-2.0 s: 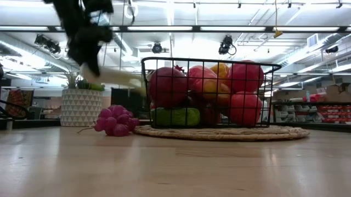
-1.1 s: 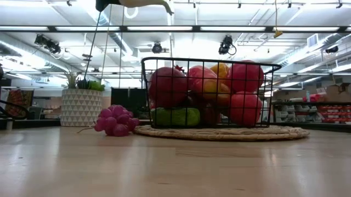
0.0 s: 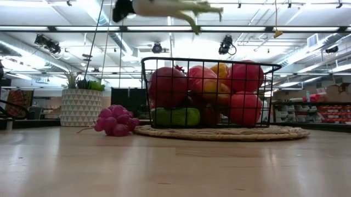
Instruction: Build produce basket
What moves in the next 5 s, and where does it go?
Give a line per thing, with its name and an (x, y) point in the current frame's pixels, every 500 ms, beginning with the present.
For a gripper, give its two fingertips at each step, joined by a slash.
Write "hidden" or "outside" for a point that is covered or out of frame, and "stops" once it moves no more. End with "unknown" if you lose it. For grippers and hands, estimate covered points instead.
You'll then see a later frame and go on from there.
pale green celery: (175, 9) (195, 54) (193, 62) (191, 66) stops
purple grape bunch: (116, 121) (116, 121) (116, 121) (116, 121) (116, 121) (116, 121) (116, 121) (115, 121) (114, 121) (102, 92) hidden
robot's left gripper: (148, 14)/outside (161, 60)/(166, 51) (160, 75)/(165, 68) (157, 66)/(164, 53) (113, 59)/(109, 48) (99, 96)/(119, 86) (102, 114)/(128, 107) (103, 124)/(123, 121) (104, 124)/(112, 123) (95, 92)/(100, 90) (137, 5)/outside

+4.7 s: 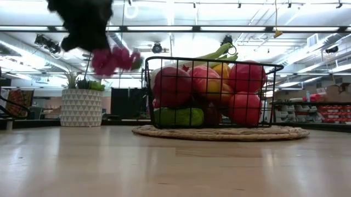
purple grape bunch: (115, 60) hidden hidden (197, 25) (222, 53) (234, 59) (241, 62) stops
robot's left gripper: (106, 66)/(111, 61) outside outside (196, 23)/(200, 14) (213, 56)/(220, 49) (200, 42)/(213, 29) (171, 33)/(178, 24) (137, 29)/(140, 20) (103, 26)/(103, 20) (97, 55)/(97, 52) (99, 65)/(99, 65)
robot's right gripper: outside outside outside outside outside outside outside outside/(285, 3) outside/(277, 27) (288, 31)/(276, 57) (301, 38)/(279, 59)

